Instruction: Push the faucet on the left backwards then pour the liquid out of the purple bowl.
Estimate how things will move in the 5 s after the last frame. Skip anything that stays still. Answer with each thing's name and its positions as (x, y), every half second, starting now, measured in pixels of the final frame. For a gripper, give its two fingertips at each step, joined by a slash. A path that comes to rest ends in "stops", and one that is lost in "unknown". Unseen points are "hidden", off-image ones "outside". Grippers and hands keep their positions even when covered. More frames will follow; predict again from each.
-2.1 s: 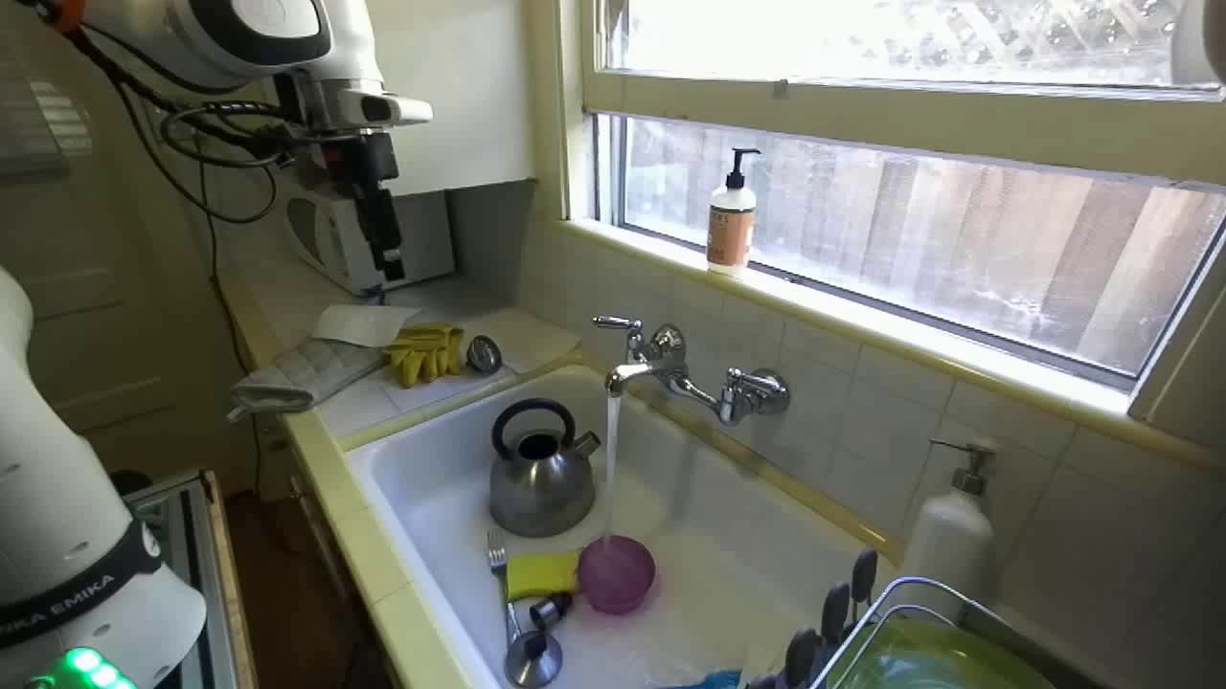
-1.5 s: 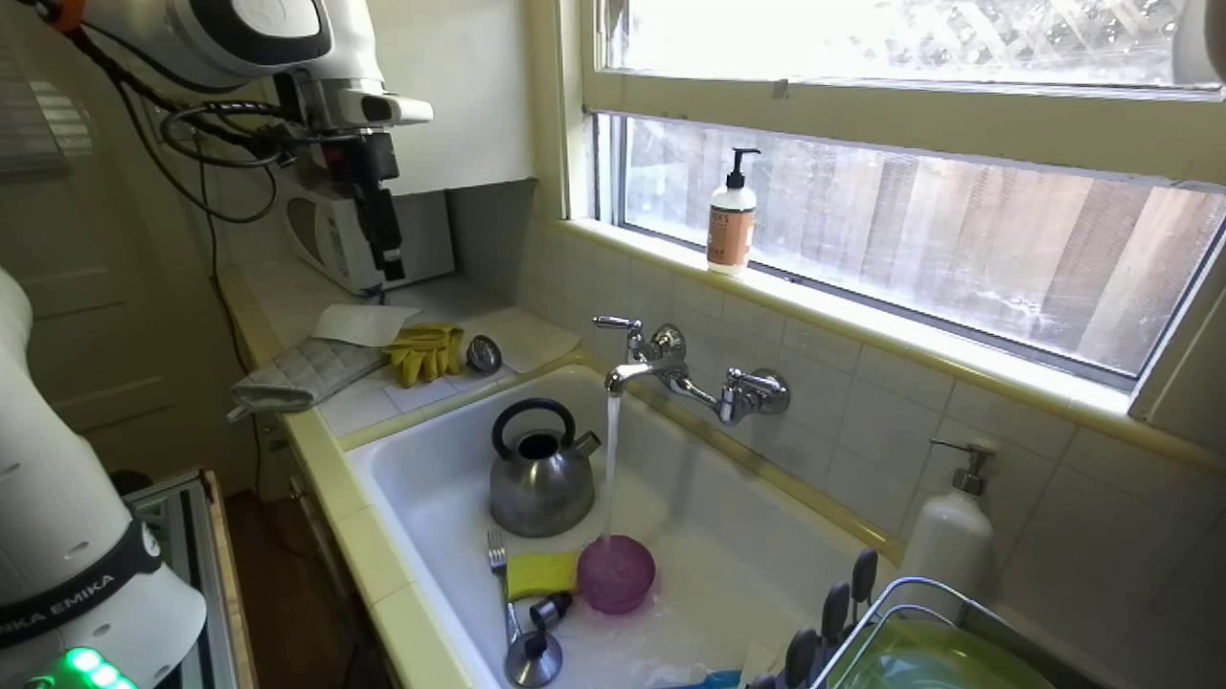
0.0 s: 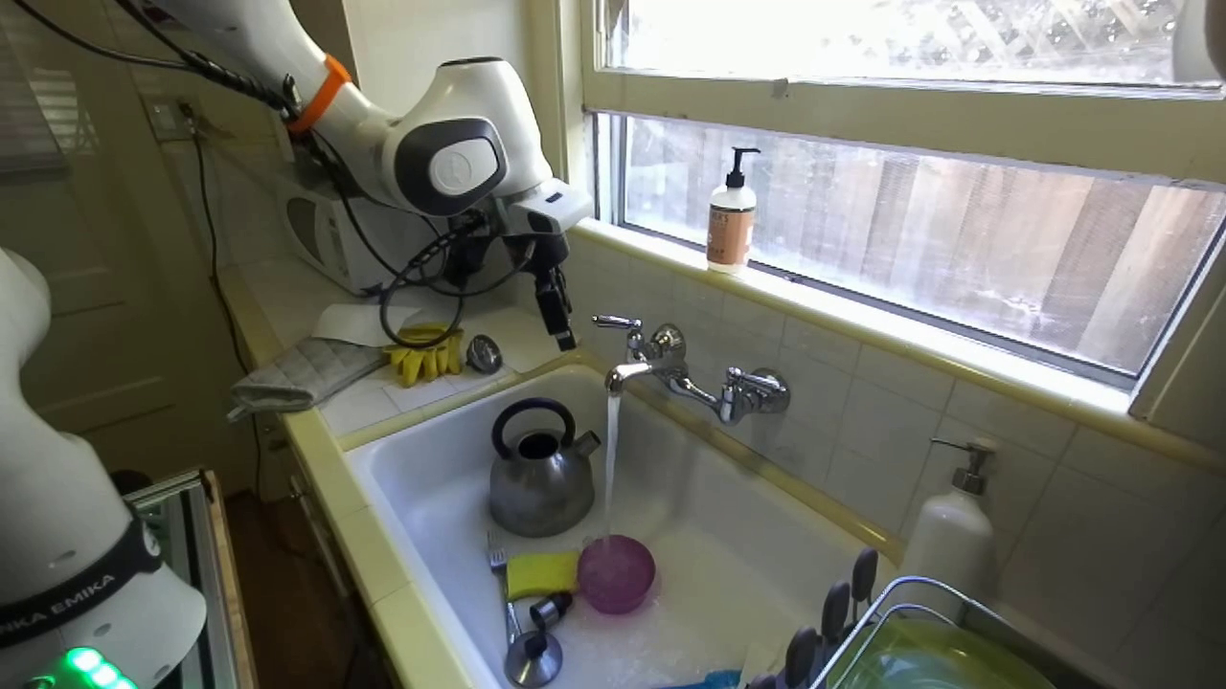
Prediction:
gripper: (571, 348)/(566, 315) (594, 374)/(599, 341) (601, 373)/(604, 341) (615, 366)/(615, 335) (607, 367)/(613, 334) (585, 361)/(594, 333) (589, 358)/(600, 330) (594, 356)/(606, 328) (594, 356)/(605, 328) (593, 372)/(597, 344) (581, 390)/(578, 361)

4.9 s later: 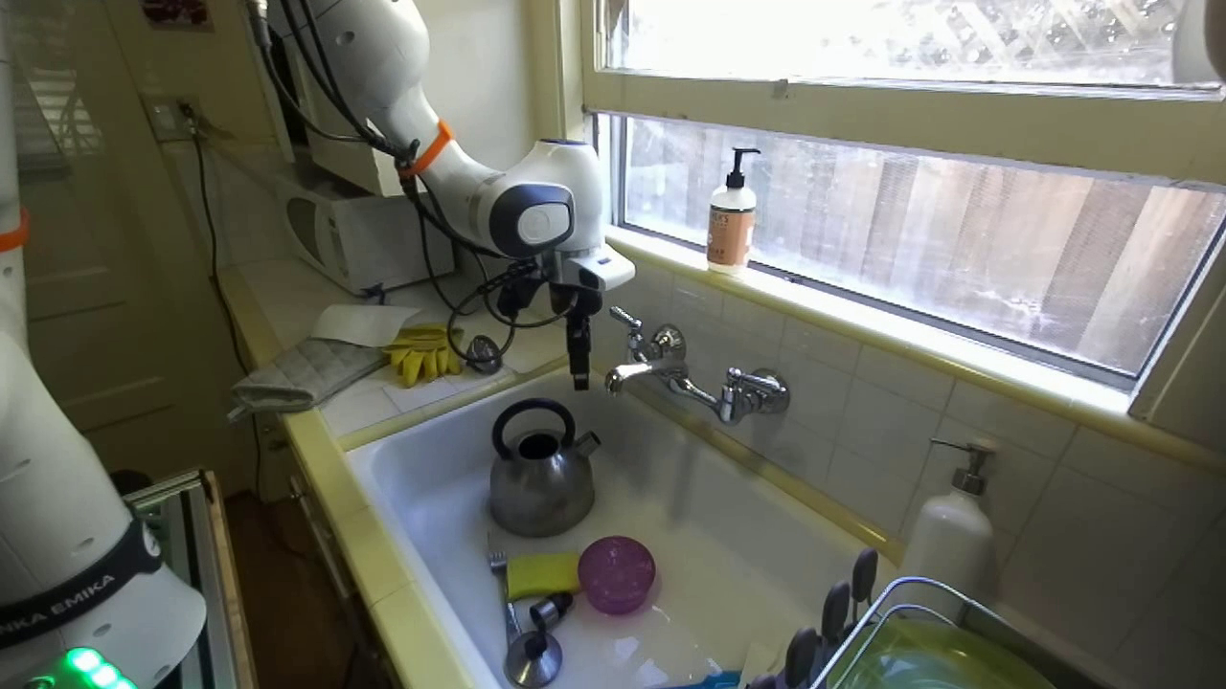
gripper: (584, 388)/(582, 359) (576, 393)/(568, 363) (572, 396)/(553, 365) (594, 436)/(562, 398) (600, 454)/(567, 413) (600, 454)/(567, 413) (627, 525)/(582, 476) (650, 566)/(603, 505) (661, 571)/(614, 511) (649, 597)/(604, 540) (650, 606)/(608, 554)

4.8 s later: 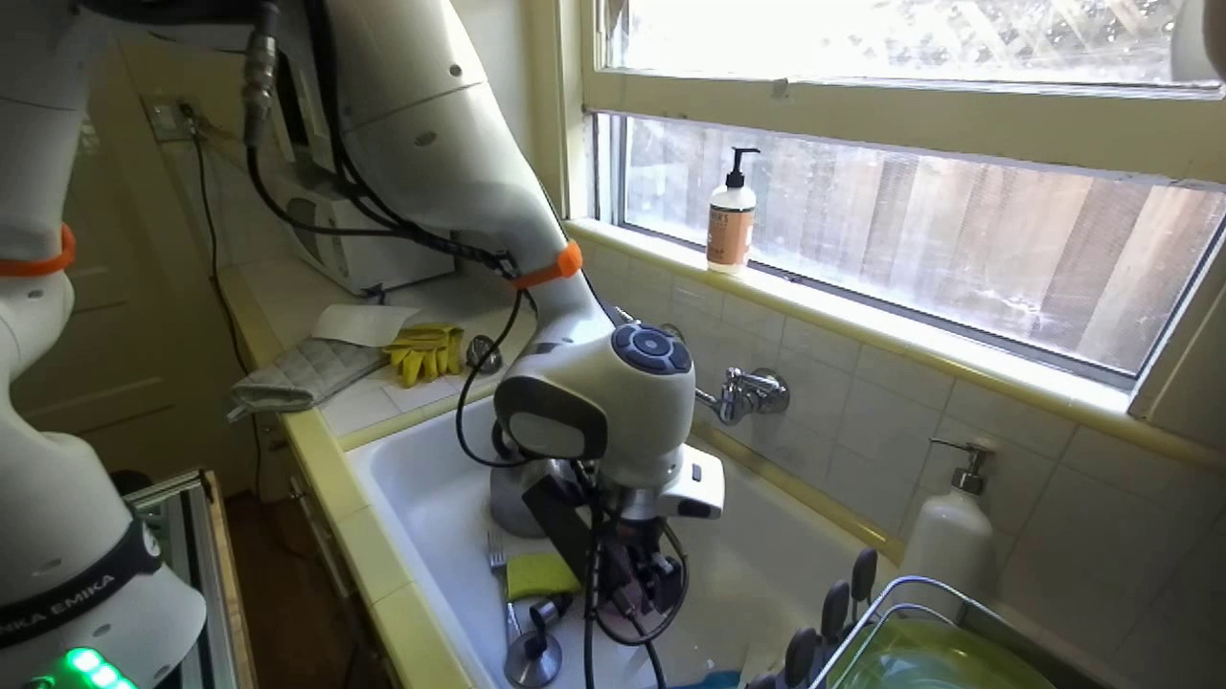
purple bowl: (615, 574) (615, 574) (615, 574) (615, 574) hidden hidden hidden hidden hidden (636, 597) (643, 599)
gripper: (647, 606)/(604, 552) (656, 613)/(615, 563) (666, 614)/(626, 566) (665, 624)/(623, 578) (667, 621)/(625, 578) (666, 615)/(633, 583) (653, 605)/(644, 596) (651, 597)/(650, 595) (661, 597)/(660, 596) (666, 613)/(664, 611) (682, 621)/(680, 619)

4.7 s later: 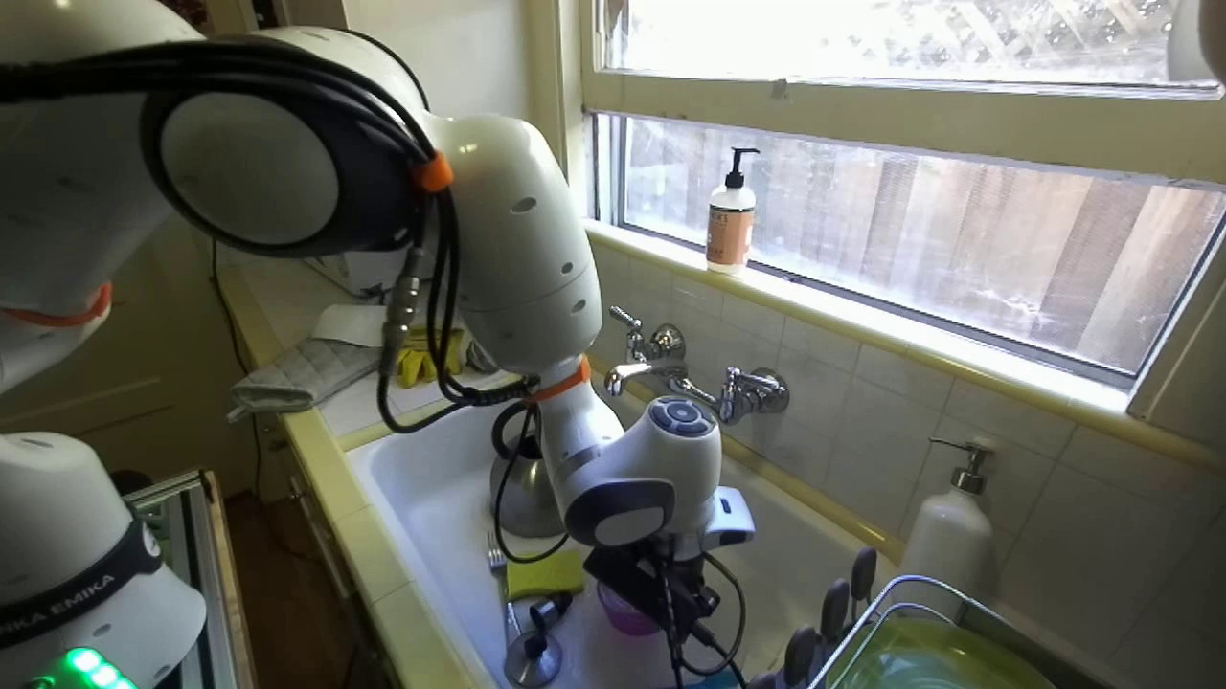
purple bowl: (636, 597) (646, 600) (656, 602) (666, 603) (684, 579) (704, 566) (719, 556) (719, 548) (705, 557) (691, 572) (665, 593)
gripper: (671, 618)/(669, 616) (686, 621)/(684, 620) (697, 615)/(694, 614) (708, 605)/(705, 605) (723, 572)/(720, 572) (743, 539)/(740, 541) (765, 524)/(762, 526) (762, 514)/(760, 516) (751, 527)/(749, 528) (740, 544)/(737, 546) (711, 578)/(708, 579)

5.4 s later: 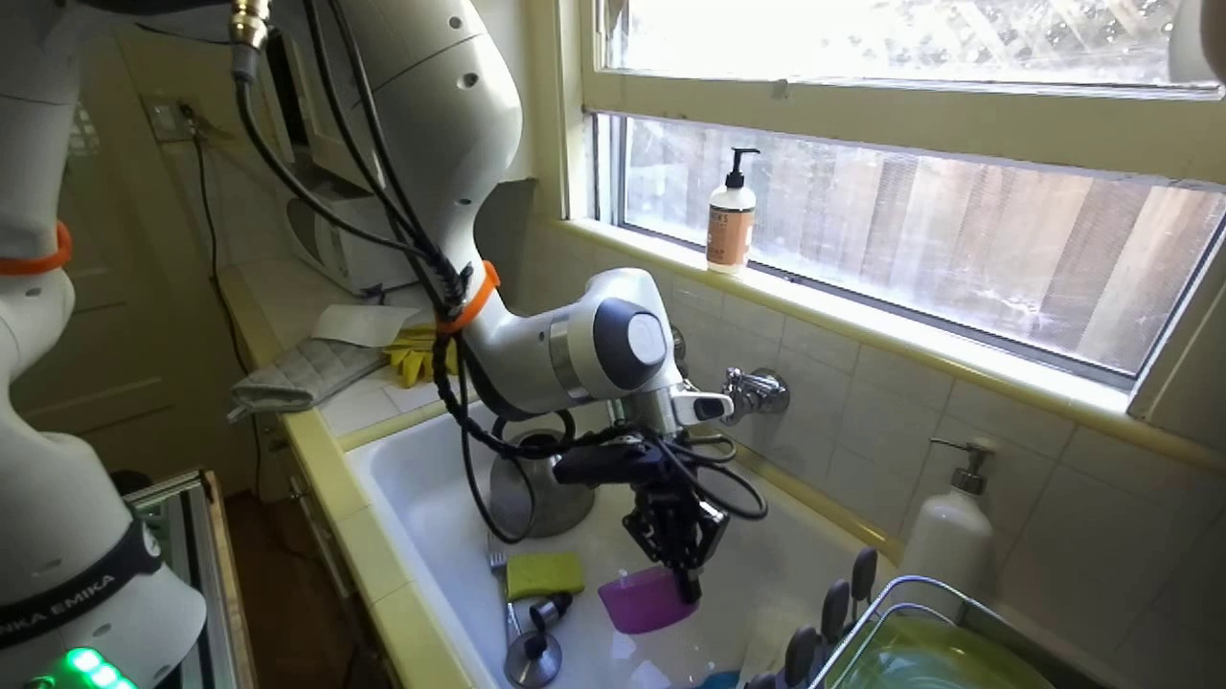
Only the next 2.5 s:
purple bowl: (649, 599) (645, 573) (641, 575) (637, 590) (637, 609) (638, 612)
gripper: (695, 598)/(693, 598) (679, 593)/(677, 591) (665, 589)/(663, 587) (671, 612)/(669, 610) (677, 633)/(670, 624) (691, 644)/(662, 605)

